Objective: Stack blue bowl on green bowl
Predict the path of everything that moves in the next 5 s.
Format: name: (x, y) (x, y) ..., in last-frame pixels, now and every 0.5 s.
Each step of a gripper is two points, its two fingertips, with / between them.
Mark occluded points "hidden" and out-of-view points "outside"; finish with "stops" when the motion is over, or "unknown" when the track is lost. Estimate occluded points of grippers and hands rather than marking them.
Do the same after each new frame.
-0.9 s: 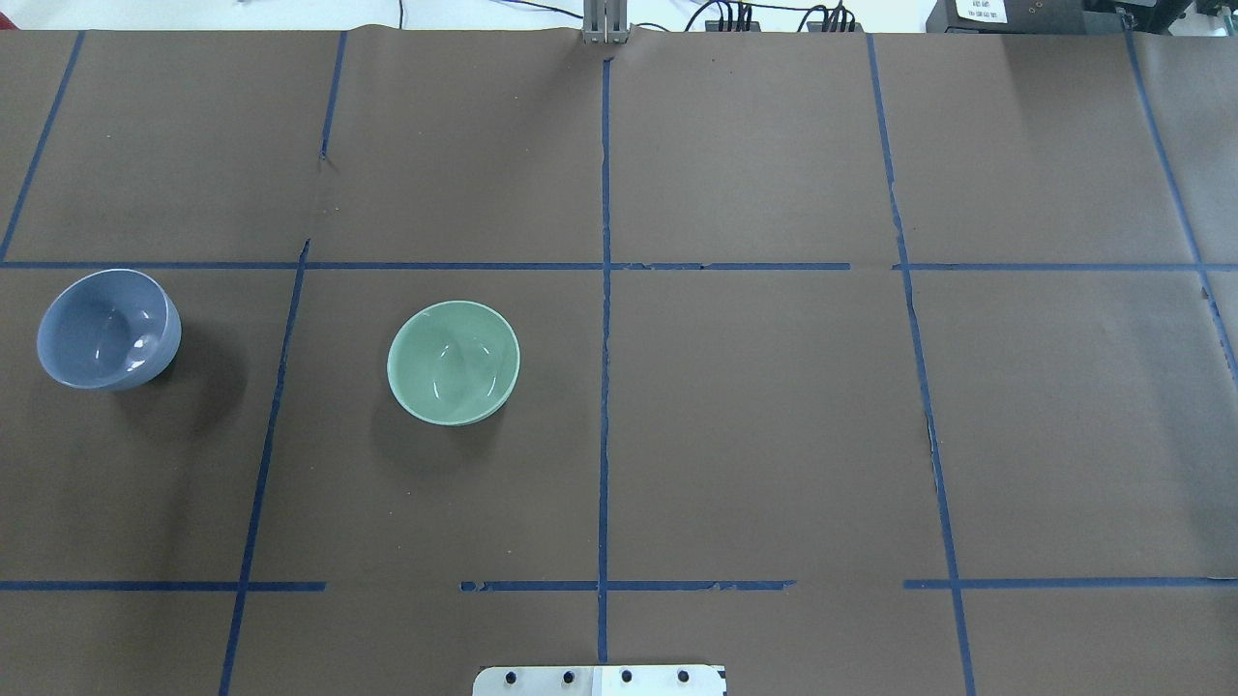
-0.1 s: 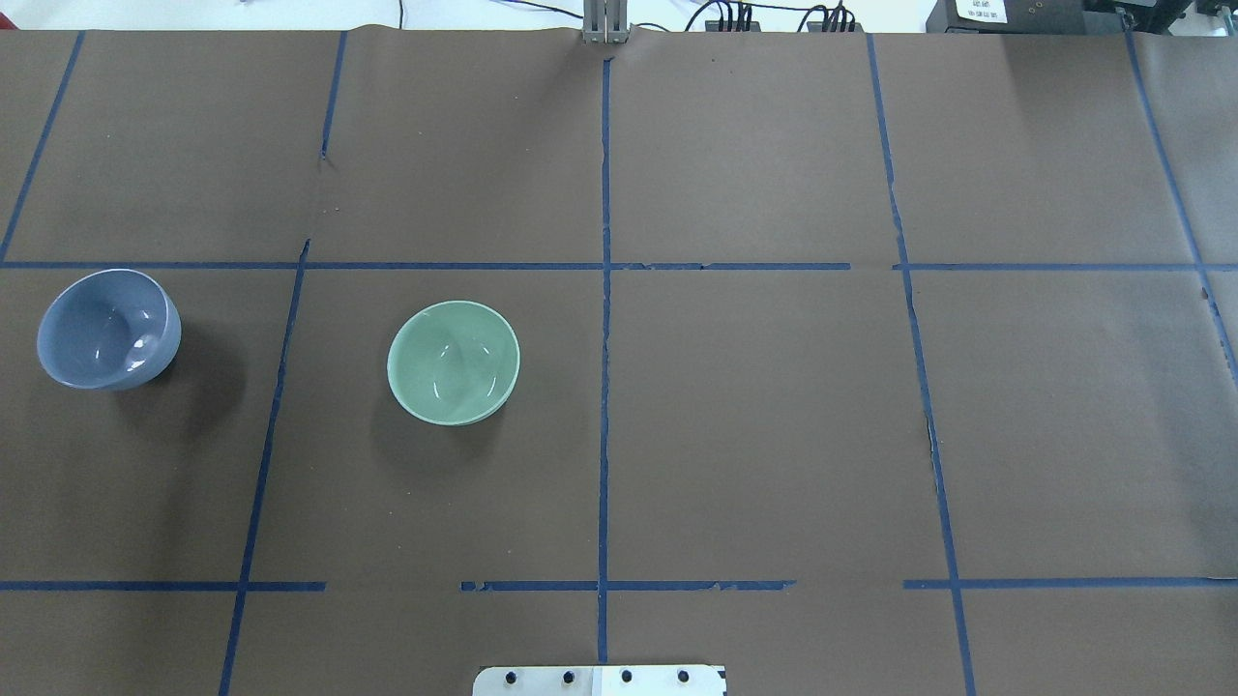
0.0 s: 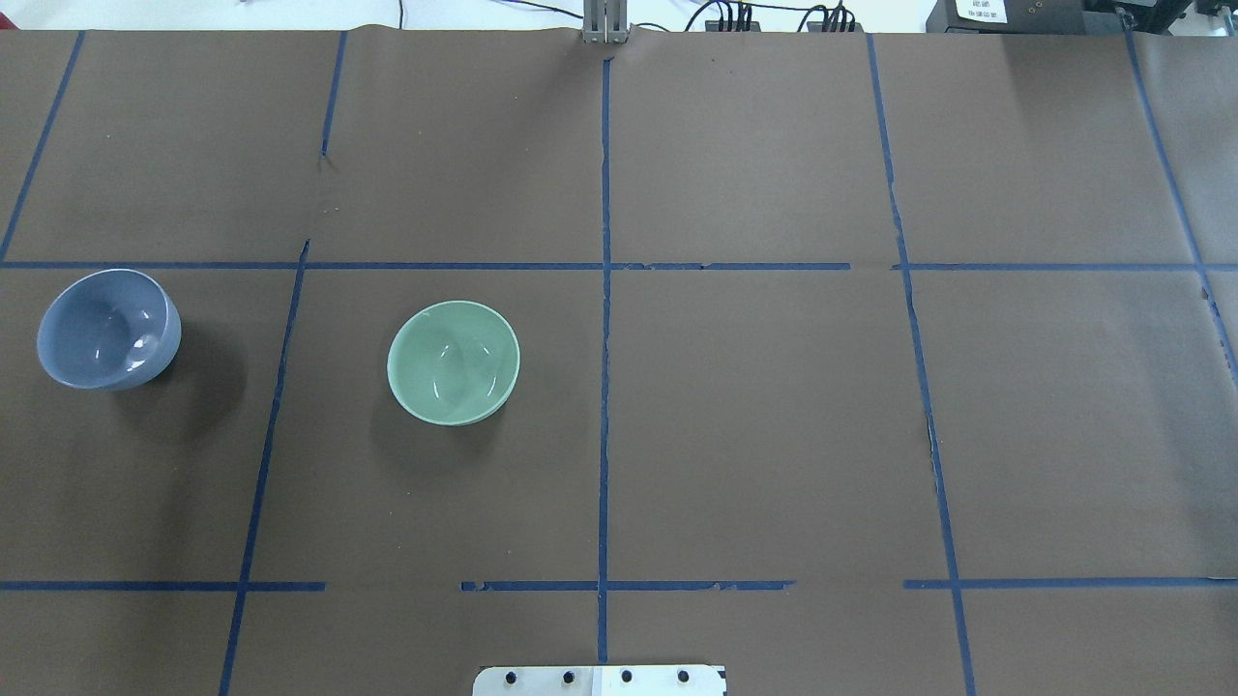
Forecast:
blue bowl: (110, 331) (110, 331) (110, 331) (111, 334) (112, 338) (121, 338) (186, 307) (250, 277) (319, 264) (399, 296) (432, 311)
robot's left gripper: outside outside outside outside/(68, 334) (32, 340)/(86, 343) (63, 337)/(67, 337) (18, 287)/(22, 287) (68, 234)/(73, 234) (286, 290)/(290, 289) (369, 323)/(373, 322) (373, 327)/(377, 327)

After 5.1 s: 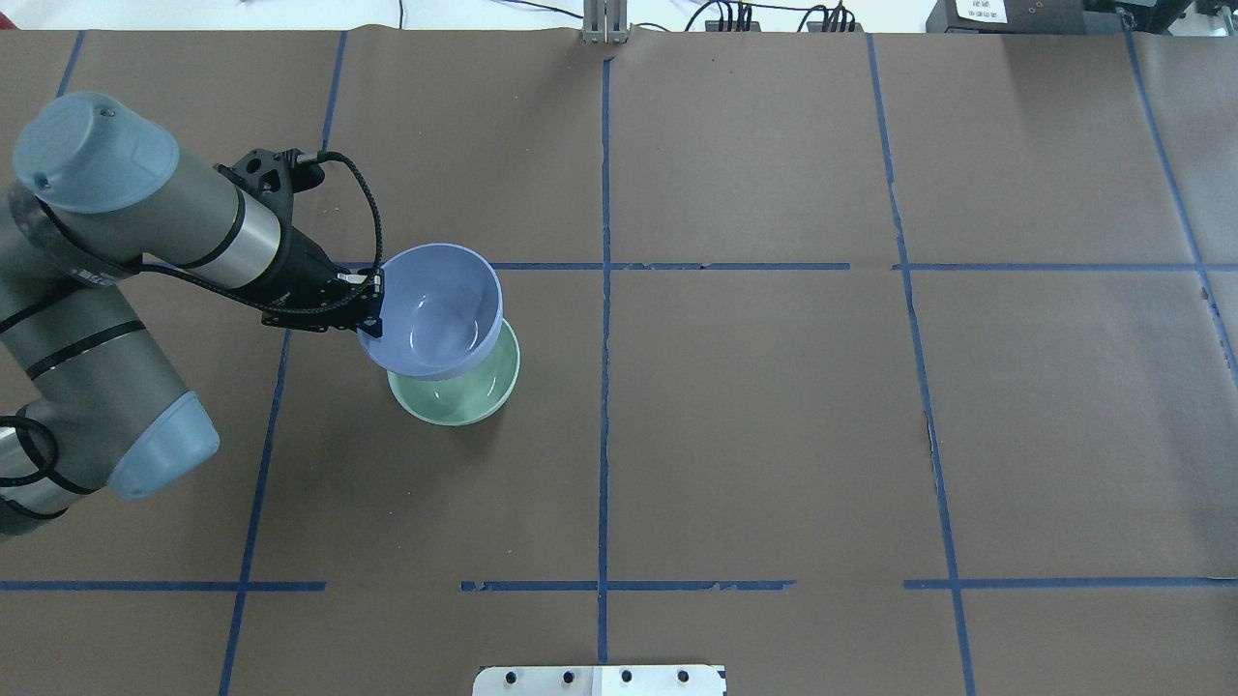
blue bowl: (431, 311) (437, 324) (435, 331) (449, 354) stops
robot's left gripper: (373, 328)/(377, 327) (378, 340)/(382, 339) (376, 344)/(382, 343) (357, 353)/(401, 345) (336, 339)/(408, 325) (240, 238)/(315, 240) (8, 158)/(88, 183) outside outside outside outside

